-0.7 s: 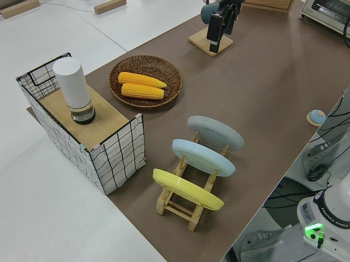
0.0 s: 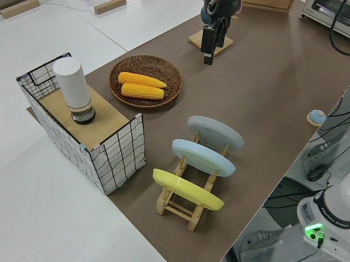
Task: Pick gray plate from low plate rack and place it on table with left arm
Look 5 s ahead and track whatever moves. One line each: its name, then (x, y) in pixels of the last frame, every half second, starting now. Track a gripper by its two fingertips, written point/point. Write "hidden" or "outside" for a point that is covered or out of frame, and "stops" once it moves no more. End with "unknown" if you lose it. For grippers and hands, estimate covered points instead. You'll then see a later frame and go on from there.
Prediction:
gray plate: (215, 133) (215, 133) (215, 133) (215, 133) (215, 133) (215, 133) (215, 133) (215, 133) (215, 133) (218, 126) (221, 115)
black robot gripper: (208, 64)/(219, 47) (210, 94)/(222, 81) (212, 124)/(224, 115) (213, 125)/(223, 117) (214, 126)/(221, 119) (215, 127)/(220, 122) (214, 128)/(221, 122) (214, 130)/(222, 123) (214, 132)/(219, 127) (217, 127)/(219, 123) (221, 116)/(223, 112)

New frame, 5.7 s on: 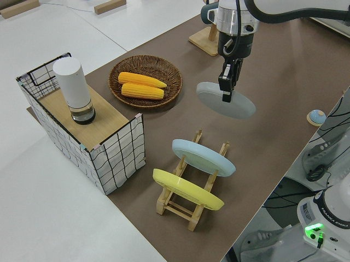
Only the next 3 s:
gray plate: (226, 100) (229, 99) (232, 98) (233, 105) (234, 113) (234, 117) (234, 117)
black robot gripper: (226, 102)/(229, 98) (231, 104)/(233, 100) (235, 106)/(237, 103) (236, 114)/(239, 110) (238, 121)/(241, 118) (236, 118)/(238, 114) (227, 96)/(225, 88)

